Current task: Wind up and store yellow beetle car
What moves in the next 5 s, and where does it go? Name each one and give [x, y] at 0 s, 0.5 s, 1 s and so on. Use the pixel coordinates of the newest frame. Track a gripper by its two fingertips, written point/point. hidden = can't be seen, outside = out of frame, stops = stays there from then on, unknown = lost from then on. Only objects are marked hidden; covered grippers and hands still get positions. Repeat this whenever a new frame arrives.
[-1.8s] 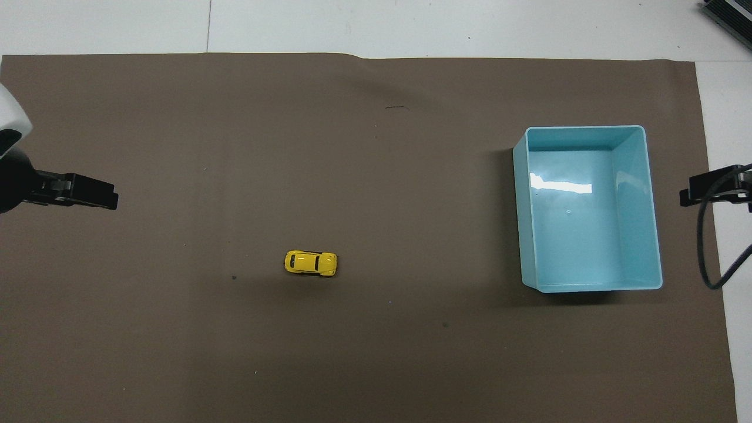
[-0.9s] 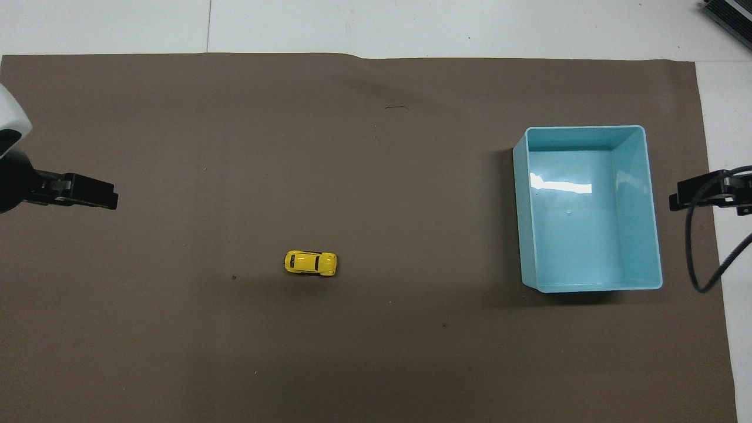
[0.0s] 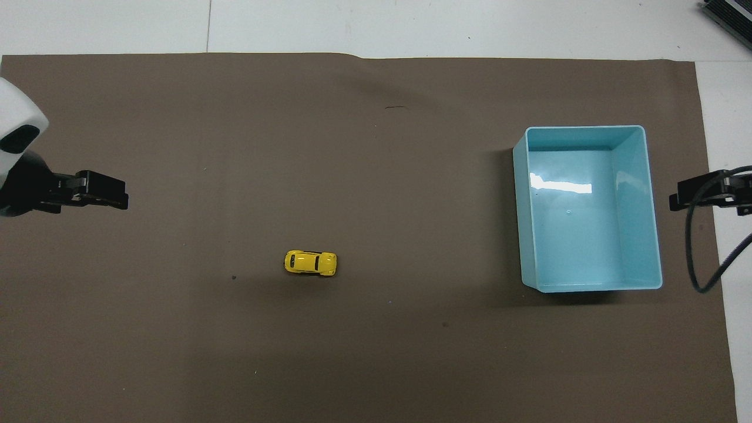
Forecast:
yellow beetle toy car: [310, 263] [310, 263] [310, 263] [310, 263] [310, 263] [310, 263] [310, 263] [309, 262] [300, 257] [284, 252] [244, 247]
robot's left gripper: [121, 201]/[57, 205] [139, 197]/[80, 221] [160, 201]/[114, 245] [207, 199]/[192, 252] [249, 210]/[251, 259] [290, 225]/[294, 269] [300, 233]/[305, 275] [304, 237]/[310, 266] [302, 242]/[306, 261] [260, 237]/[262, 256] [238, 234]/[240, 253]

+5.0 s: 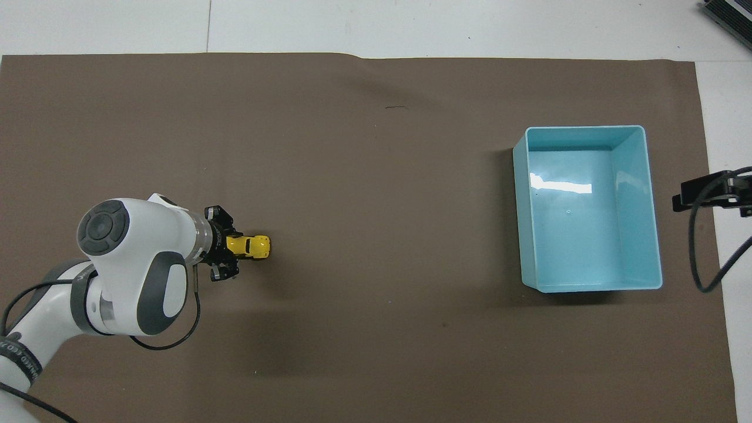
yellow beetle toy car: [244, 247] [343, 246] [405, 245] [459, 240] [484, 237] stops
robot's left gripper: [238, 234]/[240, 253] [229, 214]/[233, 255] [219, 206]/[224, 248] [217, 197]/[222, 239] [202, 173]/[203, 220] [174, 158]/[160, 209] [152, 145]/[125, 193] [156, 161]/[110, 193] [144, 188]/[88, 193] [122, 194]/[60, 196] [102, 200]/[35, 202]
robot's right gripper: [741, 209]/[678, 204] [741, 209]/[678, 204] [741, 209]/[678, 204] [742, 209]/[679, 204] [741, 206]/[678, 201] [690, 217]/[629, 200] [624, 233]/[571, 206] [565, 242]/[526, 203] [514, 240]/[492, 196] [496, 244]/[483, 200] [493, 251]/[482, 210]

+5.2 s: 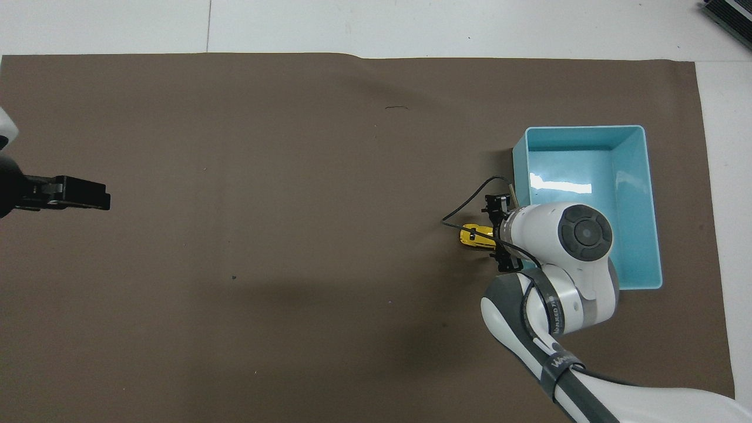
yellow beetle toy car: [485, 237] [485, 237] [483, 238] [477, 225] [486, 214] [512, 206] [552, 205] [615, 206] [621, 209] [609, 221] [597, 235]
robot's left gripper: [103, 200]/[36, 202] [99, 199]/[32, 200] [92, 201]/[23, 198] [84, 207]/[15, 205] [86, 208]/[17, 206] [89, 210]/[20, 208] [78, 211]/[9, 210] stops
robot's right gripper: [494, 252]/[486, 212] [491, 256]/[484, 219] [484, 246]/[479, 224] [478, 236]/[472, 214] [488, 224]/[480, 201] [520, 216]/[508, 193] [584, 211]/[565, 195] [633, 207]/[610, 197] [630, 210]/[607, 207] [618, 221]/[596, 223] [606, 236]/[585, 238]

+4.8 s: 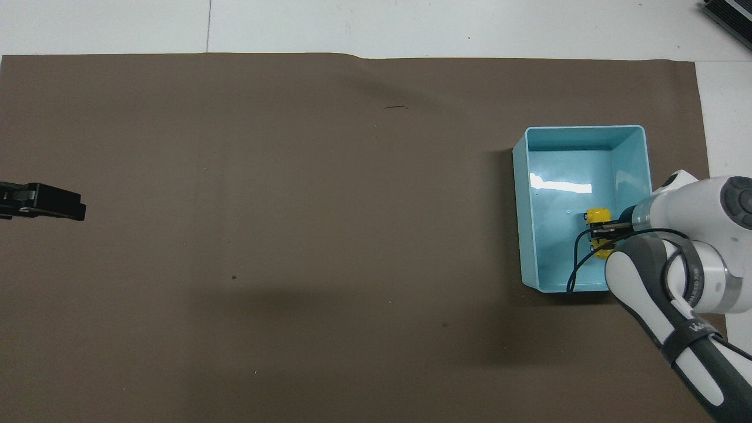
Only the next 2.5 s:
robot's right gripper: [610, 234]/[589, 235] [620, 229]/[579, 232] [651, 198]/[603, 203] [699, 193]/[642, 197] [742, 205]/[677, 207] [744, 204]/[678, 206]

